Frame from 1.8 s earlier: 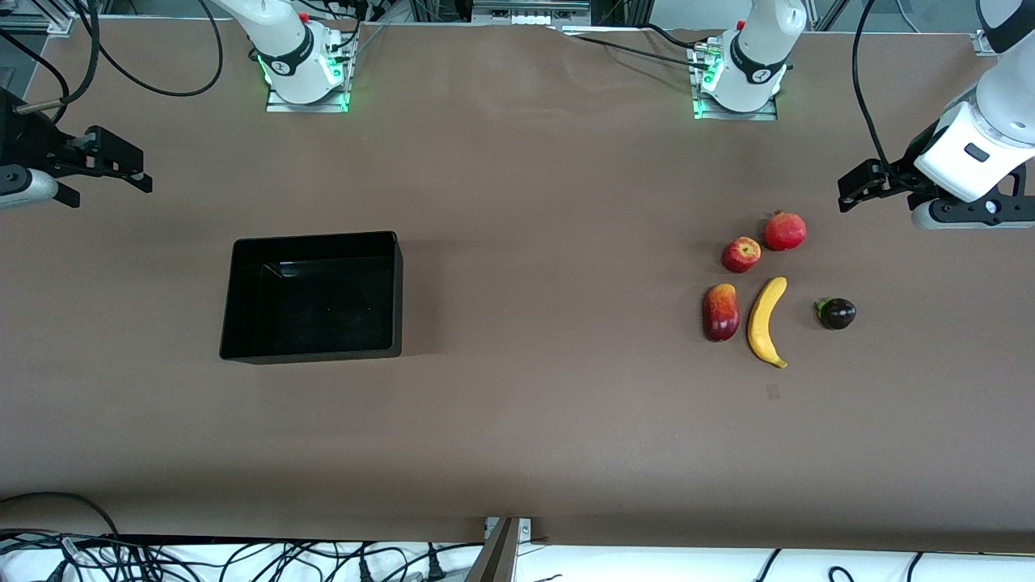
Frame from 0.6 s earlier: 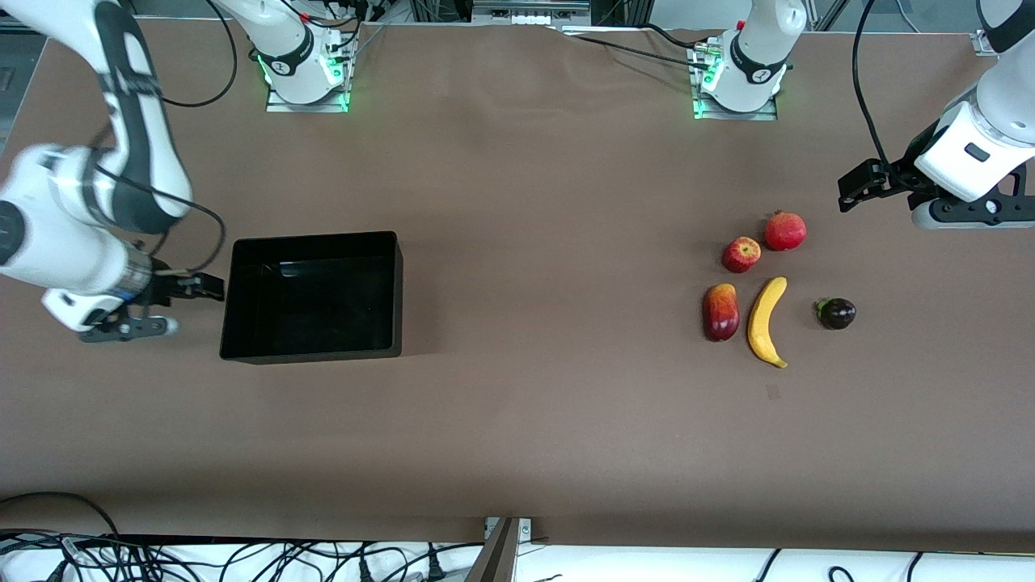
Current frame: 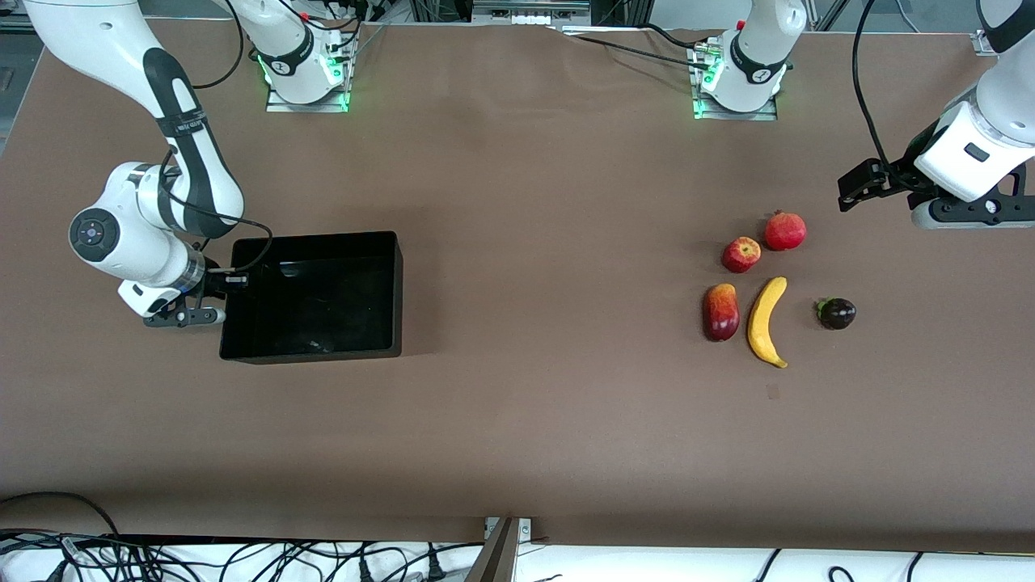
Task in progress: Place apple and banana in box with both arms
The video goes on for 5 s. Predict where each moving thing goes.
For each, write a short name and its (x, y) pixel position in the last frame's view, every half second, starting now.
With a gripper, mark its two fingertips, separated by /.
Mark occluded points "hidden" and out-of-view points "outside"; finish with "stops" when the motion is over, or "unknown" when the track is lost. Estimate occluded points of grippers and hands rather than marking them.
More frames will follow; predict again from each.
black box: (312, 297) (332, 297) (378, 295) (517, 290) (586, 291) (610, 289) (622, 286) stops
robot's left gripper: (842, 206)/(905, 205) (842, 206)/(905, 204) (842, 205)/(905, 203) (842, 205)/(906, 203) (830, 192)/(891, 197) (776, 246)/(825, 253) (729, 245)/(772, 252) (722, 254)/(763, 262) (723, 258)/(753, 263) (745, 253)/(779, 257) (651, 258)/(684, 258)
robot's right gripper: (222, 294)/(251, 293) (238, 291)/(240, 291) (289, 297)/(291, 296) (440, 273)/(441, 273) (513, 271)/(515, 272) (539, 271)/(540, 270) (542, 272)/(553, 271) (494, 283)/(538, 277) (342, 263)/(399, 250) (233, 207)/(292, 197) (201, 193)/(261, 185)

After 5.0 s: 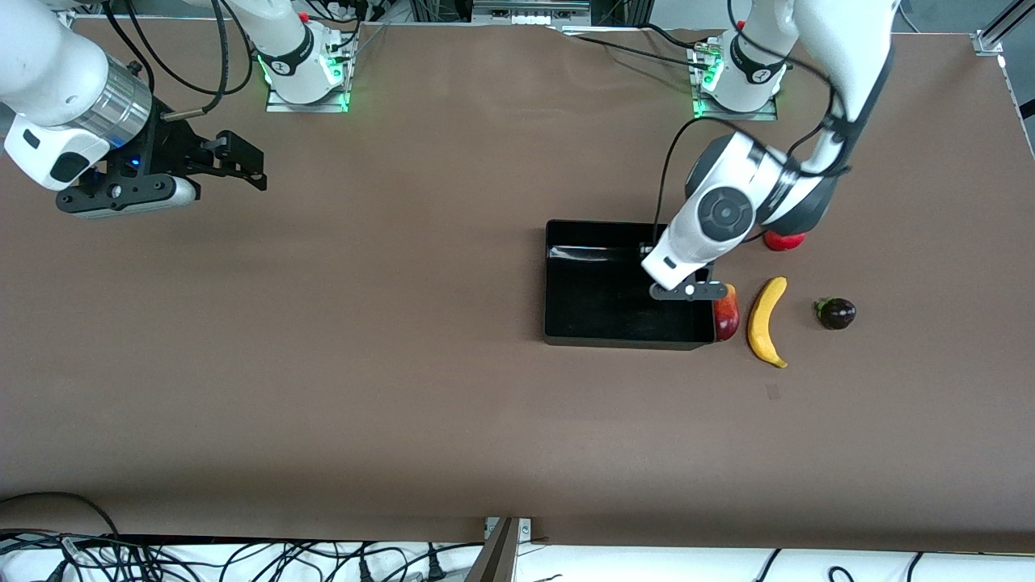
yellow banana: (765, 322) (765, 322) (765, 322) (767, 322) (774, 325) (781, 327) (750, 316) (636, 280) (609, 281) (601, 287) (600, 288)
robot's left gripper: (649, 260)/(681, 259) (632, 268)/(668, 268) (683, 273)/(732, 276) (748, 304)/(792, 320) (742, 303)/(780, 320) (753, 312)/(767, 319) (752, 297)/(769, 304) (613, 261)/(629, 265) (588, 273)/(602, 276) (601, 290)/(640, 295) (700, 271)/(758, 272)
robot's right gripper: (199, 193)/(260, 185) (169, 195)/(229, 187) (152, 199)/(215, 192) (138, 206)/(202, 200) (146, 209)/(211, 202) (145, 219)/(210, 211) stops

